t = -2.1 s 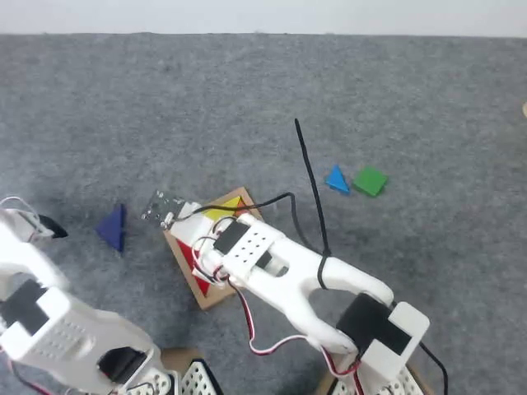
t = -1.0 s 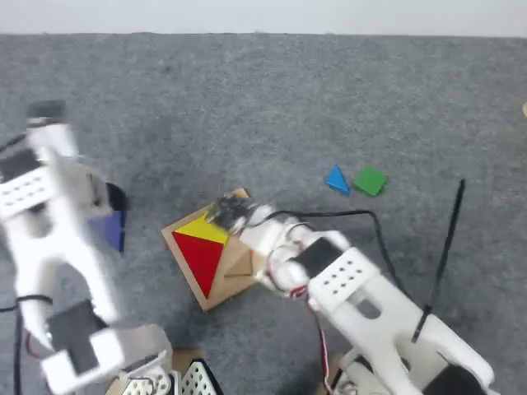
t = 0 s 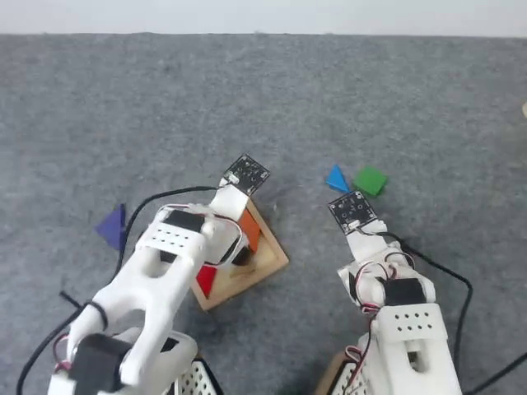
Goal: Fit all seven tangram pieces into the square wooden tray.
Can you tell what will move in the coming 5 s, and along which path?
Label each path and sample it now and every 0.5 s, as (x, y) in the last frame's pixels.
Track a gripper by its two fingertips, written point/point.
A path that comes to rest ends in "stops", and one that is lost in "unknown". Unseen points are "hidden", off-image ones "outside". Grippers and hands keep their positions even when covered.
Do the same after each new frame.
square wooden tray: (225, 247) (219, 247) (208, 247) stops
large red triangle: (201, 258) (194, 257) (183, 256) stops
orange parallelogram: (247, 225) (242, 227) (233, 229) stops
small brown triangle: (241, 267) (225, 253) (216, 258) (216, 258) hidden hidden hidden hidden hidden (217, 283) (217, 258)
left gripper: (247, 263)/(236, 255) (222, 252)/(210, 247) (212, 258)/(199, 252) (227, 268)/(212, 259) (237, 277)/(219, 261) (237, 276)/(219, 258) (232, 272)/(217, 256) (222, 276)/(215, 261) (210, 285)/(210, 269) (199, 287)/(203, 270) (188, 264)/(192, 249)

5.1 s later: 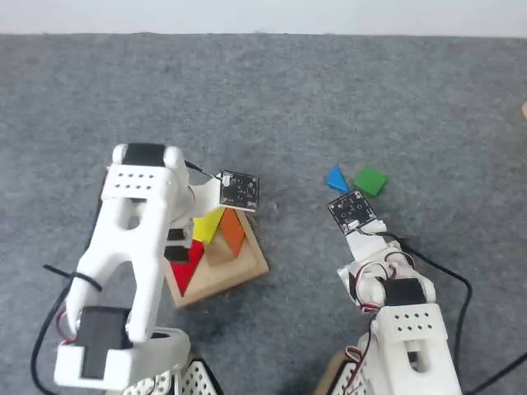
left gripper: (186, 260)/(189, 244) (203, 253)/(200, 243) (188, 245)/(185, 234) (211, 250)/(205, 240) (187, 225)/(177, 220) (135, 185)/(121, 187) (121, 196)/(107, 199) (110, 183)/(95, 186) (95, 179)/(81, 184) (95, 179)/(81, 184) (77, 179)/(62, 184)
right gripper: (359, 291)/(375, 284) (359, 291)/(375, 284) (359, 291)/(375, 284) (359, 291)/(375, 284) (372, 284)/(389, 278) (394, 272)/(413, 269) (383, 249)/(403, 241) (366, 201)/(390, 182) (359, 190)/(385, 170) (359, 194)/(377, 170) (348, 183)/(367, 163)

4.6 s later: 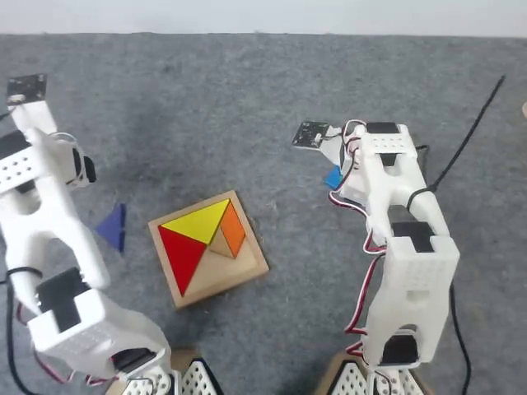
left gripper: (95, 179)/(81, 184) (72, 179)/(57, 184) outside outside outside outside outside outside outside outside outside
right gripper: (359, 194)/(375, 170) (345, 181)/(365, 161) (263, 224)/(283, 204) (207, 270)/(225, 249) (200, 285)/(217, 264) (199, 288)/(216, 266) (201, 281)/(218, 260) (198, 279)/(218, 257) (204, 271)/(221, 253) (220, 269)/(233, 255) (206, 283)/(218, 269)

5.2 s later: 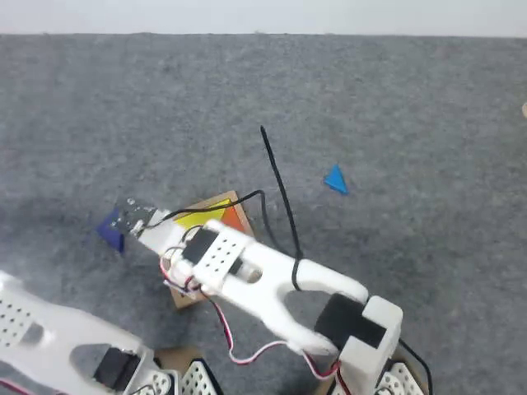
square wooden tray: (207, 248) (207, 248) (207, 248) (209, 245) (212, 238) (215, 232) stops
large red triangle: (183, 256) (183, 256) (183, 256) (184, 253) (188, 245) (191, 238) stops
large yellow triangle: (199, 222) (199, 222) (199, 222) (201, 220) (205, 213) (210, 206) stops
orange parallelogram: (232, 229) hidden hidden hidden hidden (243, 212) stops
green square: hidden hidden (215, 271) (216, 271) hidden hidden hidden hidden hidden hidden (223, 249)
right gripper: (198, 290)/(209, 276) (201, 280)/(213, 267) (202, 272)/(214, 258) (201, 266)/(213, 253) (204, 266)/(215, 253) (206, 265)/(218, 252) (213, 274)/(224, 260) (212, 274)/(223, 261) (209, 273)/(221, 260) (212, 272)/(223, 259) (236, 276)/(247, 263)

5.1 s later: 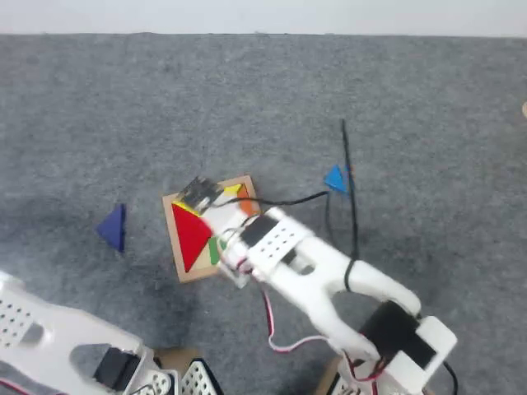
dark blue triangle: (114, 228) (114, 228) (114, 228) (114, 228) (114, 228) (114, 228) (114, 228) (114, 228) (114, 228) (111, 227) (104, 224)
left gripper: outside outside outside outside outside (110, 196)/(91, 197) (114, 223)/(93, 221) (121, 241)/(97, 236) (131, 235)/(100, 230) (124, 233)/(99, 228) (115, 227)/(93, 223)
right gripper: (240, 276)/(252, 264) (243, 271)/(255, 259) (234, 269)/(246, 257) (249, 261)/(262, 250) (284, 248)/(300, 238) (320, 235)/(338, 227) (327, 237)/(346, 230) (327, 242)/(346, 234) stops

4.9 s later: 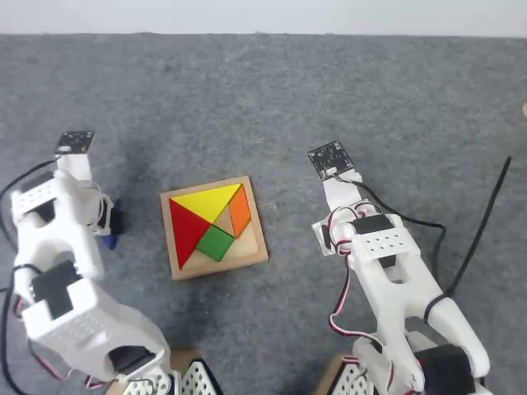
dark blue triangle: (107, 225) (91, 220) hidden hidden hidden hidden (249, 241) (249, 241) hidden hidden hidden
left gripper: (119, 228)/(95, 224) (102, 225)/(83, 219) (99, 206)/(82, 198) (184, 249)/(172, 236) (232, 269)/(224, 253) (245, 272)/(237, 254) (240, 264)/(230, 247) (245, 241)/(234, 230) (250, 255)/(238, 243) (249, 259)/(238, 247) (256, 255)/(244, 243)

